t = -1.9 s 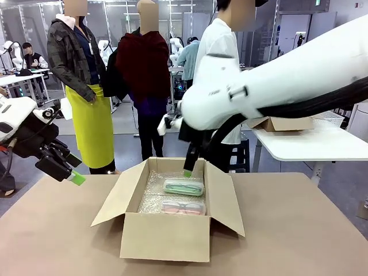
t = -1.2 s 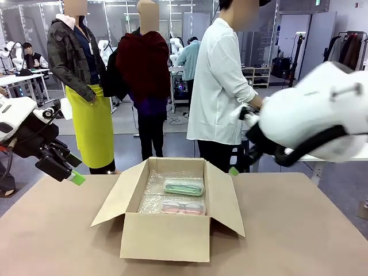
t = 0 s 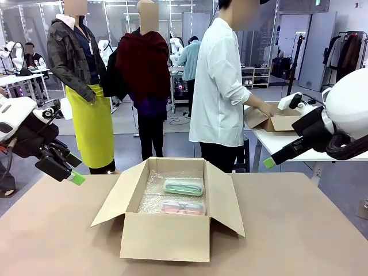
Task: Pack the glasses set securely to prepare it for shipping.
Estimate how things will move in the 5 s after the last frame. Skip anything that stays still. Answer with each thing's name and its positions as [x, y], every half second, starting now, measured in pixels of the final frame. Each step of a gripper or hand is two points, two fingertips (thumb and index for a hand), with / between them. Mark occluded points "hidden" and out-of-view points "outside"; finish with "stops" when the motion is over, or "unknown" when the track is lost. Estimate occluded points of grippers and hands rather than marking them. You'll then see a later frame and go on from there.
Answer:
hand on the left: [274, 110]/[273, 116] [263, 91]/[267, 95] [261, 92]/[266, 97] [261, 100]/[264, 106] [267, 110]/[270, 115] stops
robot's left gripper: [83, 182]/[81, 165] [81, 170]/[78, 157] [63, 148]/[59, 150] [69, 173]/[62, 181] [74, 177]/[66, 185] [78, 183]/[69, 191] [95, 185]/[84, 195] [109, 187]/[99, 200] [111, 187]/[104, 203] [113, 186]/[108, 203] [118, 194]/[117, 198]

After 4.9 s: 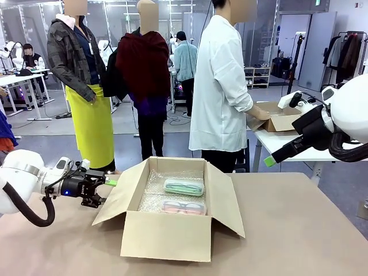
open cardboard box with bubble wrap: [170, 208] [173, 208] [173, 208] [173, 208] [170, 208] [149, 207] [110, 213] [76, 219] [62, 220] [52, 221] [51, 221]
green glasses case: [184, 187] [187, 187] [187, 187] [187, 187] [184, 186] [165, 185] [133, 191] [104, 195] [91, 196] [82, 197] [82, 197]
pink glasses case: [183, 209] [187, 208] [187, 208] [187, 208] [184, 207] [166, 206] [131, 213] [100, 219] [83, 220] [71, 221] [71, 221]
empty cardboard box with bubble wrap: [279, 117] [279, 117] [279, 117] [279, 117] [279, 117] [279, 117] [278, 117] [277, 117] [274, 117] [271, 118] [258, 122]
hand on the left: [267, 113]/[270, 117] [267, 113]/[270, 117] [267, 113]/[270, 117] [267, 113]/[270, 117] [267, 113]/[270, 117] [267, 113]/[270, 117] [266, 113]/[269, 117] [265, 113]/[268, 117] [261, 113]/[265, 117] [256, 112]/[260, 117] [240, 114]/[242, 121]
hand on the right: outside outside outside outside outside outside outside outside outside [248, 104]/[252, 108] [240, 105]/[243, 110]
robot's left gripper: [118, 192]/[116, 201] [116, 190]/[115, 195] [117, 190]/[117, 191] [117, 190]/[117, 191] [117, 190]/[117, 191] [91, 196]/[91, 196] [43, 208]/[43, 209] [9, 200]/[9, 200] outside outside outside

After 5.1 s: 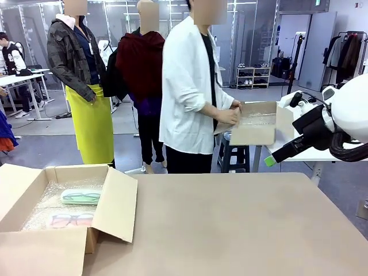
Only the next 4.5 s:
empty cardboard box with bubble wrap: [255, 123] [235, 131] [196, 125] [173, 149] [174, 187] [171, 210] [171, 213] stops
hand on the left: [236, 114]/[237, 122] [183, 129]/[180, 135] [156, 113]/[157, 120] [142, 109]/[138, 114] [135, 136]/[125, 137] [116, 164]/[105, 162] [133, 150]/[124, 156] [185, 124]/[192, 120] [213, 135]/[216, 135] [223, 151]/[220, 157]
hand on the right: [238, 105]/[241, 110] [229, 113]/[232, 118] [203, 114]/[207, 118] [199, 125]/[204, 129] [213, 141]/[220, 148] [187, 152]/[196, 156] [189, 152]/[198, 156] [221, 151]/[226, 153] [225, 141]/[227, 144] outside
robot's left gripper: outside outside outside outside [33, 152]/[18, 147] [37, 159]/[24, 154] stops

